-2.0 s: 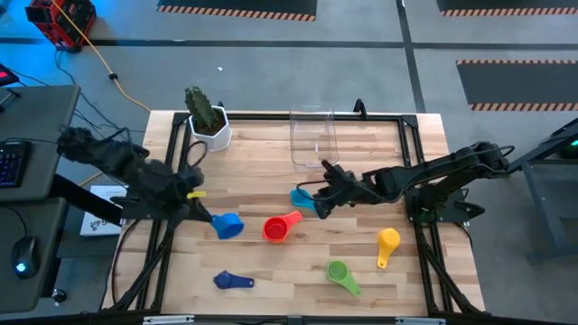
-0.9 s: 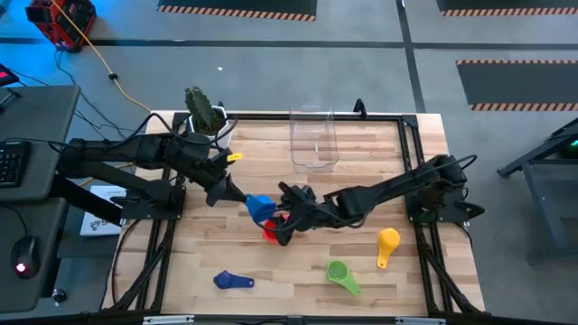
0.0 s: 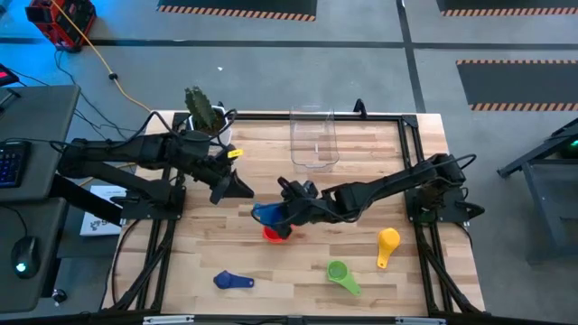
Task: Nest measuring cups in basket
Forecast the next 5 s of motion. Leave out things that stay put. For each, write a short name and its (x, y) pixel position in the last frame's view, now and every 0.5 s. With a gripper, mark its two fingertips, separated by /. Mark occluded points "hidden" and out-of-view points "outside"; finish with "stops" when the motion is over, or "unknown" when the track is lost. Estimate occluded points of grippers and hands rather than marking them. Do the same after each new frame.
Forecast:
blue measuring cup: (268, 213) (307, 242) (281, 245) (269, 229) (271, 222) (272, 215) (273, 212) (273, 211) (270, 206) (266, 200) (265, 198)
robot's left gripper: (253, 194)/(253, 195) (237, 155)/(239, 158) (233, 147)/(235, 152) (230, 160)/(230, 166) (237, 183)/(236, 187) (249, 213)/(250, 217) (263, 217)/(265, 221) (264, 221)/(266, 226) (256, 215)/(258, 220) (255, 205)/(259, 209) (255, 201)/(257, 203)
robot's right gripper: (276, 206)/(276, 205) (318, 238)/(318, 238) (279, 248)/(279, 248) (273, 234)/(273, 234) (278, 226)/(278, 226) (279, 219)/(279, 219) (280, 216)/(280, 216) (281, 219)/(281, 219) (276, 212)/(276, 212) (272, 204)/(272, 204) (271, 204)/(271, 204)

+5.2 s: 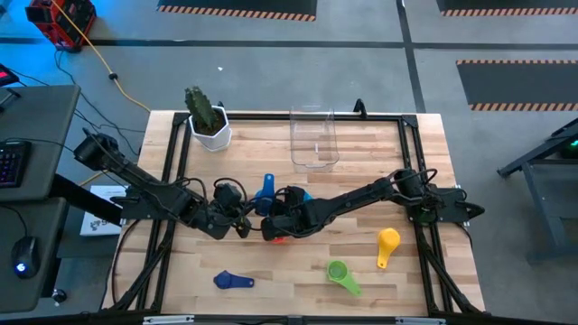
blue measuring cup: (266, 199) (259, 183) (252, 168) (251, 164) (251, 163) (251, 163) (251, 159) (251, 154) (255, 166) (251, 211) (251, 249)
robot's left gripper: (256, 203)/(256, 204) (253, 201)/(253, 201) (236, 190)/(236, 190) (240, 181)/(240, 181) (244, 180)/(244, 189) (245, 177)/(245, 187) (247, 174)/(247, 184) (244, 171)/(245, 172) (245, 174)/(245, 174) (219, 207)/(219, 207) (239, 230)/(239, 230)
robot's right gripper: (271, 205)/(271, 205) (273, 207)/(282, 208) (284, 202)/(297, 201) (310, 224)/(323, 220) (304, 237)/(316, 236) (303, 232)/(315, 231) (303, 232)/(314, 231) (300, 230)/(312, 229) (296, 230)/(307, 228) (275, 244)/(283, 236) (285, 247)/(290, 235)

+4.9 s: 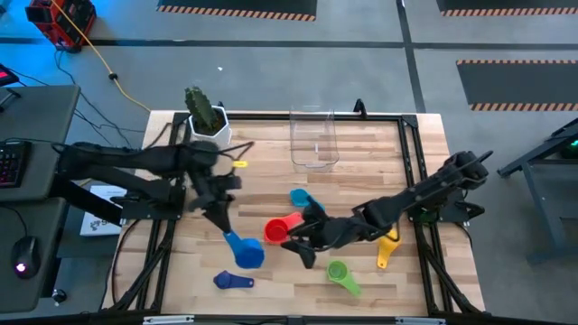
blue measuring cup: (246, 251) (273, 241) (278, 229) (284, 236) (291, 242) (288, 248) (274, 247) (270, 236) (273, 233) (276, 230) (276, 229)
robot's left gripper: (229, 232)/(229, 232) (261, 225)/(261, 225) (265, 214)/(265, 214) (265, 213)/(265, 213) (267, 212)/(267, 213) (260, 171)/(259, 172) (239, 156)/(239, 157) (227, 160)/(227, 161) (227, 158)/(226, 160) (228, 154)/(228, 156) (228, 153)/(228, 155)
robot's right gripper: (282, 246)/(287, 235) (292, 242)/(300, 234) (285, 239)/(294, 232) (283, 237)/(290, 234) (287, 237)/(288, 236) (302, 261)/(303, 261) (266, 248)/(266, 248) (275, 239)/(275, 239) (284, 234)/(284, 234) stops

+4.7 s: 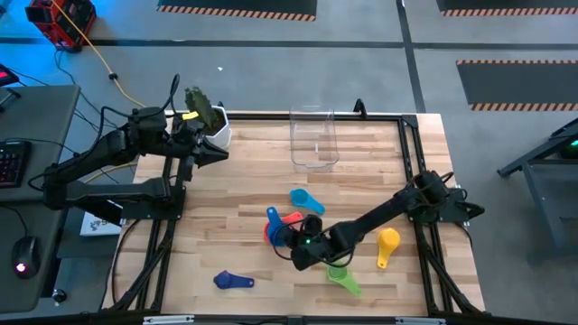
red measuring cup: (281, 227) (281, 227) (281, 227) (281, 227) (281, 227) (281, 227) (279, 228) (277, 228) (276, 228) (273, 227) (269, 227)
robot's left gripper: (228, 154)/(228, 156) (228, 154)/(228, 155) (228, 155)/(228, 156) (233, 201)/(233, 201) (242, 221)/(242, 221) (262, 219)/(262, 219) (274, 208)/(274, 208) (264, 199)/(264, 199) (254, 213)/(254, 213) (266, 217)/(266, 217) (267, 215)/(267, 215)
robot's right gripper: (283, 238)/(283, 238) (281, 235)/(285, 237) (296, 234)/(303, 236) (315, 233)/(316, 232) (310, 233)/(310, 233) (303, 224)/(303, 224) (294, 221)/(294, 221) (291, 218)/(291, 218) (289, 215)/(289, 215) (282, 216)/(282, 216) (278, 215)/(278, 215)

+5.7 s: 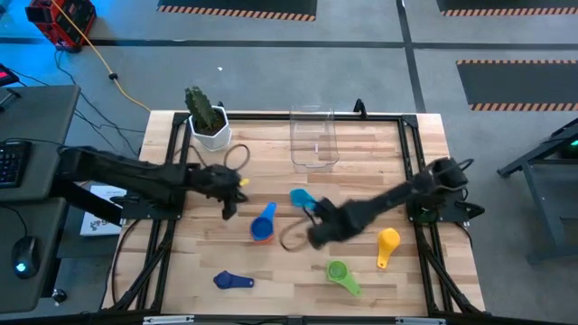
yellow measuring cup: (387, 245) (387, 245) (387, 245) (387, 245) (387, 245) (390, 242) (378, 227) (338, 208) (285, 234) (256, 248) (256, 241)
green measuring cup: (341, 275) (341, 275) (341, 275) (341, 275) (341, 275) (345, 261) (352, 243) stops
robot's left gripper: (248, 201)/(248, 201) (247, 193)/(247, 193) (247, 193)/(247, 193) (247, 192)/(247, 192) (247, 191)/(247, 191) (247, 191)/(247, 191) (247, 191)/(247, 191) (247, 191)/(247, 191) (249, 188)/(249, 188) (224, 184)/(224, 184) (228, 185)/(228, 185)
robot's right gripper: (326, 224)/(326, 224) (365, 283)/(374, 279) (371, 278)/(384, 271) (376, 273)/(388, 266) (378, 269)/(389, 262) (386, 261)/(387, 260) (383, 251)/(383, 251) (345, 221)/(345, 221) (304, 255)/(304, 255) (274, 261)/(274, 261) (276, 243)/(276, 243)

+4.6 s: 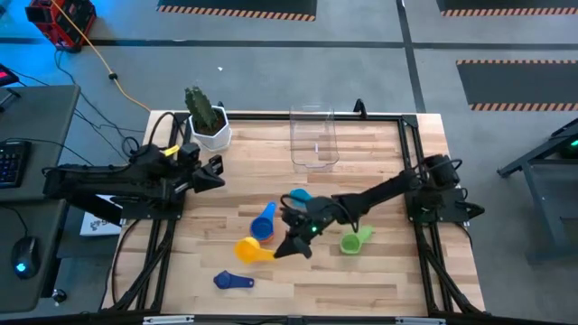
yellow measuring cup: (252, 250) (257, 240) (262, 232) (264, 230) (265, 227) stops
robot's left gripper: (224, 184)/(224, 184) (228, 185)/(228, 185) (229, 183)/(229, 183) (229, 182)/(229, 182) (229, 182)/(229, 182) (229, 182)/(229, 182) (231, 180)/(231, 180) (232, 178)/(232, 178) (239, 185)/(239, 185) (234, 207)/(234, 207) (252, 212)/(252, 212)
robot's right gripper: (275, 258)/(275, 258) (277, 241)/(277, 241) (281, 232)/(281, 232) (284, 231)/(284, 231) (283, 225)/(286, 222) (291, 212)/(294, 206) (284, 243)/(284, 243) (285, 228)/(285, 228) (280, 209)/(280, 209) (277, 206)/(277, 206) (273, 207)/(273, 207)

